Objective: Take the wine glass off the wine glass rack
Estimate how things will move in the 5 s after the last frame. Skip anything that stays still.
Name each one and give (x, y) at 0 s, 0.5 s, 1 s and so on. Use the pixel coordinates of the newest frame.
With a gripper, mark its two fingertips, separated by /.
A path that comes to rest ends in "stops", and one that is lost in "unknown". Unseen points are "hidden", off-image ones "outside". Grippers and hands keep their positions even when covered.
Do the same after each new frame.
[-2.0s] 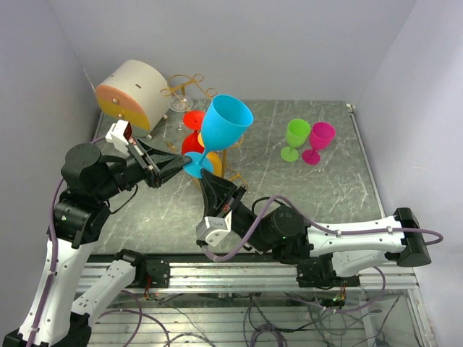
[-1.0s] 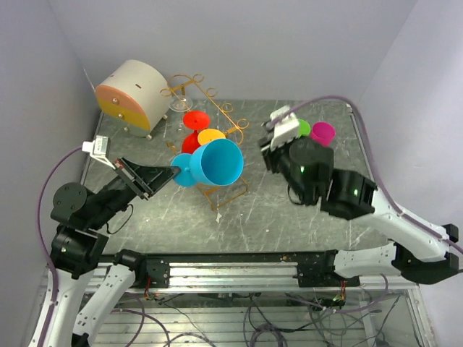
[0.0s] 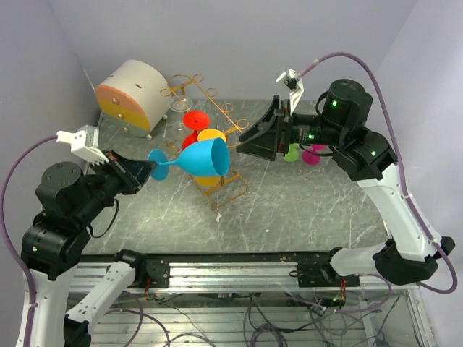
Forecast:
blue plastic wine glass: (198, 158) (201, 155) (205, 149) (238, 112) (303, 40) (284, 83) (280, 101) (270, 105) (305, 105) (347, 118) (355, 137)
robot's left gripper: (155, 162)/(155, 162) (159, 158)/(159, 158) (164, 153)/(164, 153) (157, 152)/(161, 151) (153, 163)/(157, 162) (142, 181)/(146, 180) (143, 188)/(148, 186) stops
robot's right gripper: (237, 147)/(239, 138) (230, 145)/(232, 137) (218, 144)/(218, 143) (258, 108)/(258, 108) (321, 44)/(323, 44) (297, 87)/(298, 88) (292, 105)/(293, 105) (272, 117)/(273, 117) (330, 91)/(331, 91) (363, 124)/(363, 124) (363, 148)/(364, 149)

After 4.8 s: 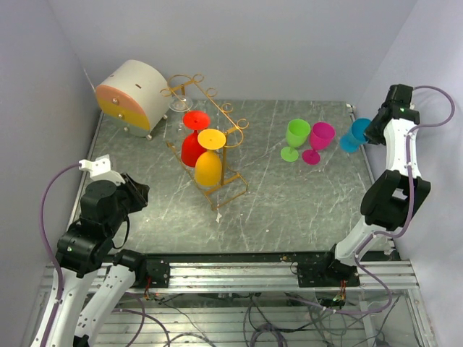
blue plastic wine glass: (357, 134) (349, 143) (344, 148) stops
robot's left gripper: (143, 187)/(147, 186) (142, 187)/(146, 186) (141, 187)/(147, 186) (139, 188)/(150, 185) (139, 184)/(150, 181) (180, 141)/(187, 134) (193, 137)/(199, 129) (198, 139)/(202, 132) (202, 136)/(203, 135) (201, 138)/(201, 138) (195, 141)/(195, 141)
robot's right gripper: (368, 141)/(369, 141) (359, 150)/(360, 150) (354, 153)/(356, 154) (355, 145)/(359, 147) (327, 122)/(327, 123) (306, 146)/(308, 146) (302, 159)/(304, 159) stops

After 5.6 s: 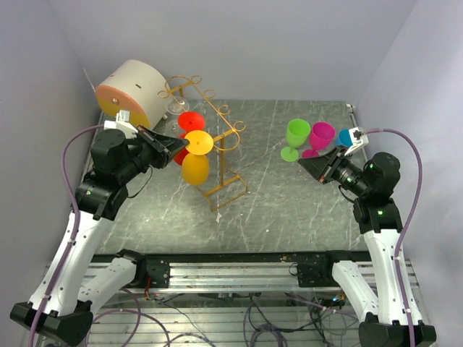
yellow plastic wine glass: (197, 159) (195, 161) (200, 154) (205, 148) (205, 149) (204, 151) (235, 139) (288, 117) (310, 155) (311, 169) (301, 174)
robot's left gripper: (186, 141)/(186, 141) (182, 145)/(182, 145) (173, 147)/(173, 147) (171, 144)/(171, 144) (166, 147)/(166, 147) (163, 151)/(163, 151) (166, 149)/(162, 149) (161, 150)/(163, 147) (163, 153)/(170, 149) (162, 157)/(169, 154) (165, 164)/(171, 160)
robot's right gripper: (299, 159)/(301, 159) (297, 161)/(298, 161) (292, 163)/(292, 159) (264, 158)/(259, 150) (247, 158)/(239, 148) (238, 162)/(229, 153) (239, 161)/(238, 160) (291, 128)/(292, 127) (305, 166)/(306, 166) (302, 172)/(303, 172) (294, 174)/(295, 174)

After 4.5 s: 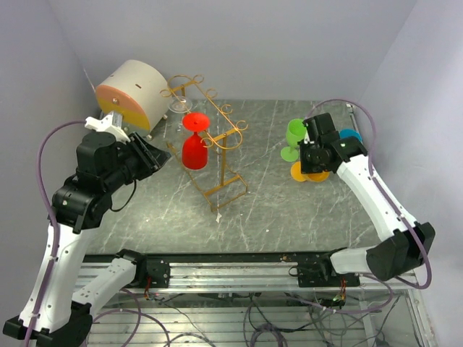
yellow plastic wine glass: (311, 170) (300, 174) (290, 169) stops
red plastic wine glass: (195, 142) (195, 142) (195, 142) (195, 142) (195, 142) (195, 142) (196, 141) (184, 138) (181, 143) (177, 149) (181, 148)
robot's left gripper: (162, 158)/(169, 154) (165, 164)/(171, 160) (166, 163)/(173, 160) (167, 156)/(173, 151) (181, 133)/(186, 127) (181, 126)/(186, 120) (185, 123)/(188, 119) (183, 118)/(183, 118) (177, 117)/(177, 117) (165, 132)/(165, 132) (157, 141)/(157, 141)
robot's right gripper: (302, 171)/(303, 171) (294, 174)/(295, 174) (292, 168)/(299, 168) (293, 146)/(301, 145) (290, 149)/(297, 148) (290, 151)/(296, 150) (289, 151)/(296, 150) (289, 152)/(295, 150) (288, 151)/(294, 150) (273, 159)/(279, 155) (250, 173)/(247, 163)

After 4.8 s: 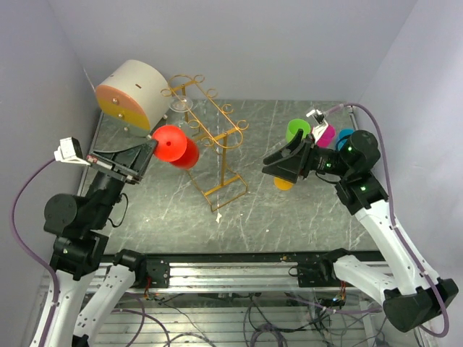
red plastic wine glass: (176, 147) (190, 149) (190, 153) (193, 153) (207, 145) (298, 120) (340, 140) (338, 169) (330, 169) (320, 175) (312, 171)
robot's left gripper: (155, 139)/(155, 139) (153, 147)/(153, 147) (147, 155)/(147, 155) (148, 154)/(148, 154) (151, 150)/(148, 151) (157, 140)/(158, 138) (154, 142)/(160, 138) (148, 145)/(155, 142) (148, 149)/(155, 146) (152, 152)/(161, 148) (155, 153)/(165, 148)
robot's right gripper: (263, 168)/(263, 160) (235, 168)/(231, 157) (234, 154)/(225, 141) (225, 157)/(216, 148) (230, 158)/(229, 157) (311, 117)/(311, 116) (330, 157)/(332, 157) (328, 173)/(329, 173) (322, 167)/(324, 167) (312, 170)/(313, 170) (308, 165)/(314, 166)

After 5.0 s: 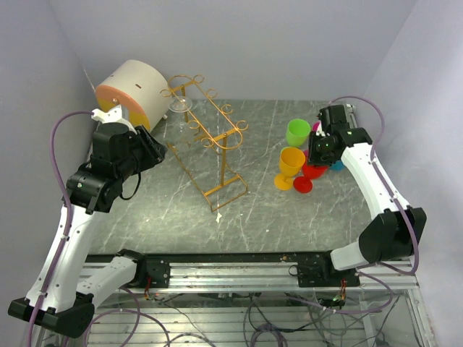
robot's left gripper: (155, 153)/(165, 148) (156, 147)/(166, 142) (155, 126)/(164, 119) (143, 108)/(148, 98) (163, 109)/(165, 101) (165, 106)/(167, 99) (168, 103)/(169, 97) (172, 102)/(172, 100) (172, 98)/(172, 98) (172, 99)/(172, 99) (171, 103)/(171, 101)
robot's right gripper: (308, 164)/(315, 164) (315, 142)/(323, 142) (306, 148)/(313, 147) stops

